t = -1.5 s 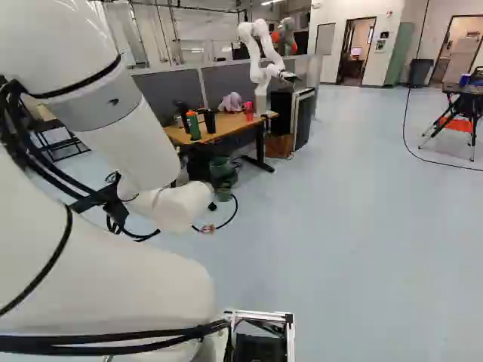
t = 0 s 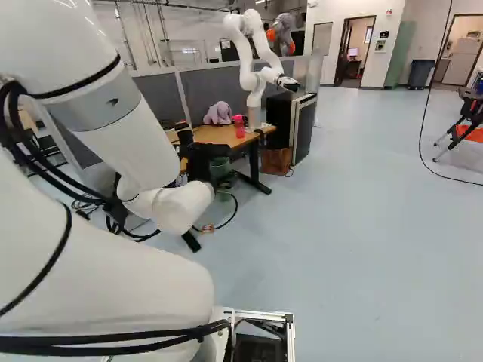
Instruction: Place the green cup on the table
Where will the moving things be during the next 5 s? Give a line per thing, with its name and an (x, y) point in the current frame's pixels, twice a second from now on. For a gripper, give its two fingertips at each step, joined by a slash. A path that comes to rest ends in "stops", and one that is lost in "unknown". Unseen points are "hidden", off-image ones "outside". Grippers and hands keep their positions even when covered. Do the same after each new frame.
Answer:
green cup: (222, 178) (222, 178) (221, 176) (216, 169) (209, 160) (202, 154) (195, 149) (188, 149) (185, 151) stops
black robot gripper: (236, 175)/(214, 166) (236, 175)/(214, 166) (235, 173)/(213, 164) (230, 165)/(208, 157) (222, 156)/(202, 149) (214, 151)/(194, 145) (207, 150)/(188, 143) (202, 150)/(182, 143) (199, 151)/(179, 144) (202, 151)/(175, 142) (205, 150)/(173, 141)

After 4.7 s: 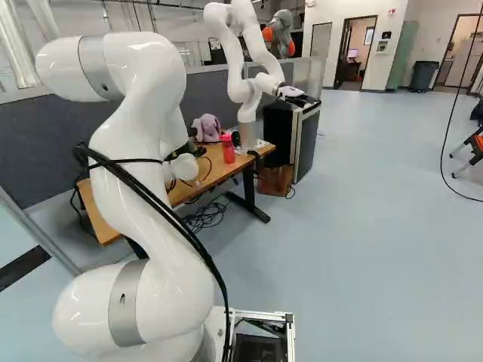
black robot gripper: (205, 150)/(174, 141) (205, 150)/(173, 141) (205, 149)/(173, 140) (206, 147)/(173, 138) (207, 147)/(173, 138) (210, 151)/(175, 141) (214, 155)/(178, 145) (218, 159)/(181, 149) (223, 163)/(185, 153) (231, 168)/(191, 157) (238, 173)/(197, 161)

